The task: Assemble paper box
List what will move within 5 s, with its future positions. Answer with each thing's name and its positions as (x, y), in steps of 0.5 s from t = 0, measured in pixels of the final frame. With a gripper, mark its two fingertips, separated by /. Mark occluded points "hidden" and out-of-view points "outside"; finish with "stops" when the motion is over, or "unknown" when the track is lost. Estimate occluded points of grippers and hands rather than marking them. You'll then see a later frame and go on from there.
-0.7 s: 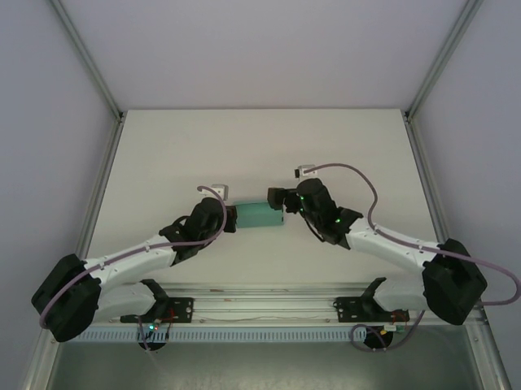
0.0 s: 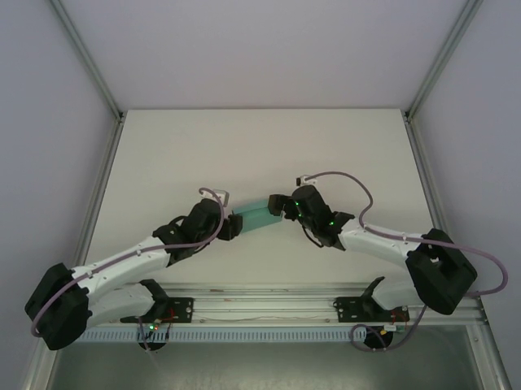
robot's left gripper: (224, 215)/(241, 219) (217, 198)/(246, 201) (218, 209)/(243, 209) (226, 213)/(238, 211) (227, 216)/(230, 215) (233, 209)/(235, 209) (235, 205)/(244, 203) (227, 194)/(251, 192) (205, 168)/(235, 166) (185, 165)/(214, 160) (186, 168)/(215, 163)
robot's right gripper: (269, 203)/(295, 198) (269, 203)/(294, 200) (267, 205)/(291, 202) (264, 207)/(288, 204) (262, 206)/(279, 203) (268, 202)/(274, 201) (270, 201)/(284, 199) (269, 202)/(292, 195) (259, 204)/(276, 180) (261, 214)/(260, 185) (259, 224)/(254, 200)

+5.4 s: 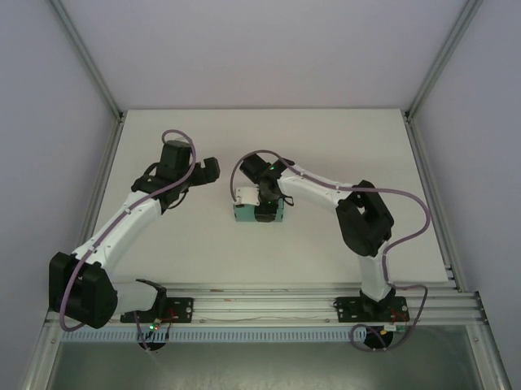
teal paper box: (259, 209) (262, 193) (264, 184) (266, 175) stops
robot's left gripper: (186, 169)/(215, 165) (185, 170)/(214, 166) (185, 174)/(214, 170) (186, 174)/(215, 170) (187, 170)/(215, 167) (186, 168)/(215, 166) (160, 171)/(189, 166) (157, 177)/(186, 175) (152, 182)/(180, 178) stops
robot's right gripper: (258, 217)/(255, 204) (260, 205)/(259, 194) (260, 183)/(257, 171) (264, 174)/(262, 159) (268, 195)/(266, 168) (274, 212)/(273, 181) (295, 186)/(318, 164) (338, 170)/(367, 168) (343, 180)/(371, 180) (352, 176)/(380, 179) (352, 176)/(380, 179)

